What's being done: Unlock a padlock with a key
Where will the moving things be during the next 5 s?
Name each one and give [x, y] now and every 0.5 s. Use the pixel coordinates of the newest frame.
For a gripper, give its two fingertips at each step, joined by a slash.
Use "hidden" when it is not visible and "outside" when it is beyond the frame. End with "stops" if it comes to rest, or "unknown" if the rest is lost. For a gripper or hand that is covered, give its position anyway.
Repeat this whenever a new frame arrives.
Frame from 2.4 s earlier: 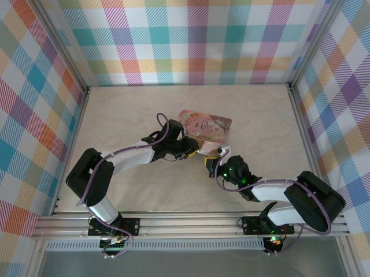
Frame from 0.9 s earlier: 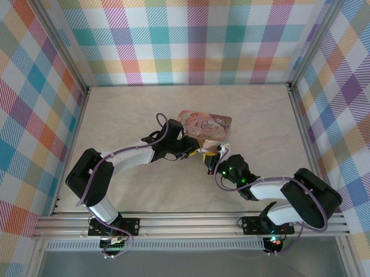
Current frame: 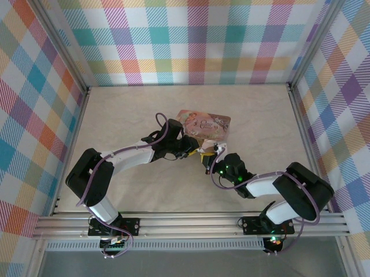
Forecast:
robot's left gripper: [198, 147]/[201, 145] [198, 147]/[201, 145] [198, 147]/[201, 145] [198, 147]/[201, 145] [197, 146]/[200, 144] [196, 147]/[199, 145] [197, 150]/[200, 148] [195, 149]/[203, 144] [186, 149]/[191, 143] [190, 149]/[193, 144] [194, 150]/[196, 145]

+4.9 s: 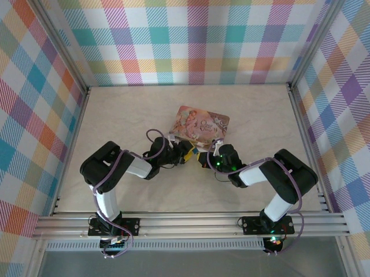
robot's right gripper: [199, 153]/[199, 153] [198, 152]/[198, 152] [198, 152]/[198, 152] [200, 147]/[205, 148] [206, 142]/[222, 139] [209, 139]/[227, 125] [211, 148]/[222, 128] [202, 162]/[207, 141] [199, 160]/[203, 147] [200, 158]/[203, 150] [200, 155]/[202, 149]

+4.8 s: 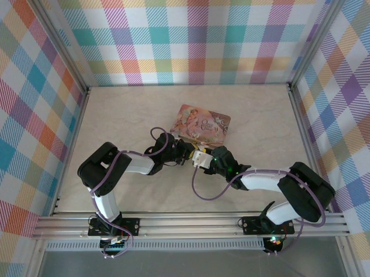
robot's right gripper: [200, 157]/[203, 150] [200, 154]/[201, 150] [200, 152]/[200, 151] [201, 150]/[201, 150] [199, 146]/[199, 146] [200, 151]/[204, 145] [201, 156]/[205, 148] [200, 157]/[202, 150] [199, 153]/[201, 148] [200, 149]/[200, 149] [200, 149]/[200, 149]

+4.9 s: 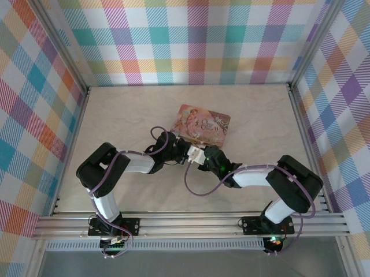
pink illustrated tin box: [200, 128] [200, 127] [200, 127] [200, 127] [200, 127] [200, 127] [200, 127] [199, 127] [194, 129] [189, 130] [188, 130]
robot's left gripper: [197, 147]/[198, 146] [198, 147]/[198, 146] [196, 148]/[198, 145] [186, 144]/[190, 138] [178, 147]/[183, 141] [167, 141]/[174, 134] [158, 125]/[168, 117] [168, 126]/[177, 120] [172, 136]/[179, 132] [168, 145]/[177, 141] [172, 133]/[181, 129]
robot's right gripper: [200, 149]/[200, 148] [199, 149]/[200, 149] [199, 150]/[199, 150] [200, 151]/[200, 151] [202, 152]/[202, 152] [200, 153]/[202, 153] [202, 152]/[210, 155] [203, 142]/[212, 145] [204, 139]/[215, 141] [203, 139]/[214, 139] [200, 147]/[209, 145]

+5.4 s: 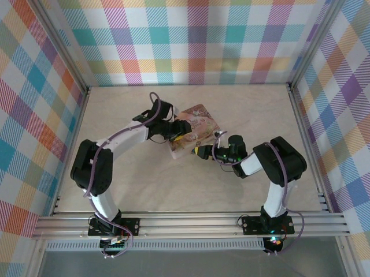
robot's right gripper: [196, 147]/[204, 145] [194, 145]/[201, 143] [194, 145]/[199, 144] [193, 145]/[197, 144] [194, 145]/[197, 145] [195, 145]/[196, 145] [197, 145]/[197, 145] [198, 144]/[198, 144] [200, 142]/[200, 142] [202, 140]/[202, 140] [203, 139]/[203, 139]

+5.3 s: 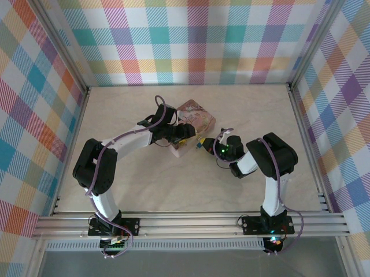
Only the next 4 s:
small blue padlock: [199, 144] [203, 138] [208, 139] [220, 145] [224, 162] [222, 174] [221, 175] stops
small silver key: [197, 149] [201, 142] [205, 143] [218, 149] [222, 168] [220, 180] [219, 181] stops
robot's left gripper: [188, 135]/[196, 133] [188, 136]/[196, 134] [184, 138]/[194, 135] [169, 128]/[183, 127] [140, 127]/[160, 126] [132, 131]/[153, 128] stops
robot's right gripper: [204, 138]/[204, 138] [209, 131]/[209, 131] [213, 132]/[213, 132] [224, 138]/[224, 138] [226, 155]/[226, 155] [223, 168]/[223, 168] [220, 169]/[221, 169] [219, 170]/[219, 170] [217, 170]/[220, 170]

